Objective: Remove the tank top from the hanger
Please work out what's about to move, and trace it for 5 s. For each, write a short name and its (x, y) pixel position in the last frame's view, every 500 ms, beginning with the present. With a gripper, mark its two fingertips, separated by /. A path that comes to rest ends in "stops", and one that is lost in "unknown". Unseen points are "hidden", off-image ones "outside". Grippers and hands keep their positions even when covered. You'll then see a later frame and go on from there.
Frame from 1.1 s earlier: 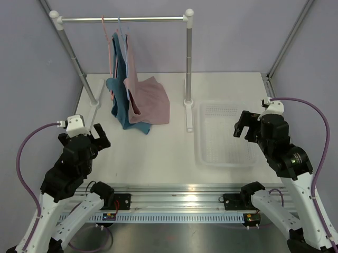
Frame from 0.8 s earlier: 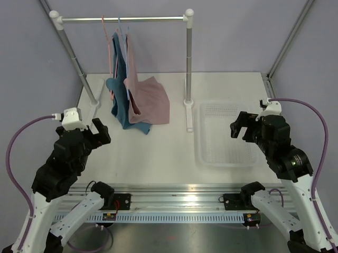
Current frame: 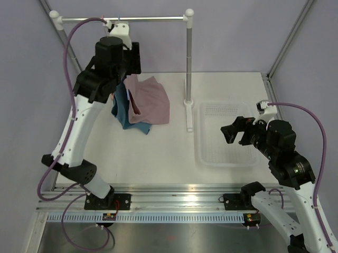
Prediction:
pink tank top: (147, 98) (146, 98) (145, 98) (146, 98) (148, 103) (145, 141) (145, 144) (145, 144) (147, 140) (151, 135) (153, 137)
blue wire hanger: (126, 59) (125, 59) (124, 58) (128, 60) (133, 72) (132, 128) (132, 135) (132, 134) (132, 133) (131, 132) (134, 98)
robot's left gripper: (122, 60)/(137, 60) (123, 62)/(128, 62) (126, 64)/(126, 64) (125, 57)/(125, 57) (132, 81)/(132, 81) (130, 136)/(131, 136) (132, 143)/(132, 143) (133, 142)/(133, 142) (133, 140)/(133, 140) (128, 142)/(128, 142) (136, 110)/(136, 110)
robot's right gripper: (222, 128)/(240, 126) (217, 130)/(234, 127) (215, 130)/(232, 127) (214, 129)/(230, 126) (206, 122)/(221, 119) (171, 112)/(180, 110) (149, 111)/(156, 108) (149, 112)/(155, 109) (152, 112)/(153, 112) (173, 101)/(173, 101) (168, 110)/(169, 110)

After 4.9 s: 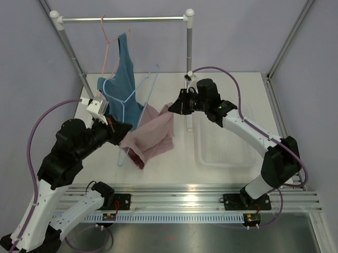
pink tank top: (150, 135) (162, 144) (163, 152) (163, 152) (163, 152) (164, 152) (168, 147) (189, 117) (209, 114) (216, 132) (219, 139)
blue wire hanger: (133, 111) (137, 60) (130, 77) (137, 57) (137, 51) (140, 54) stops
robot's left gripper: (132, 125)/(132, 125) (139, 77)/(139, 77) (131, 92)/(131, 92) (140, 64)/(140, 64) (138, 58)/(138, 58) (129, 66)/(147, 66) (100, 84)/(124, 83) (93, 120)/(116, 118) (83, 123)/(105, 118) (73, 127)/(96, 119) (78, 134)/(101, 129)
robot's right gripper: (170, 109)/(170, 109) (163, 121)/(163, 121) (158, 137)/(173, 129) (160, 137)/(176, 129) (160, 144)/(175, 136) (161, 158)/(175, 149) (168, 150)/(169, 149) (187, 101)/(188, 100) (230, 97)/(232, 97) (217, 115)/(238, 115) (240, 116)/(264, 118)

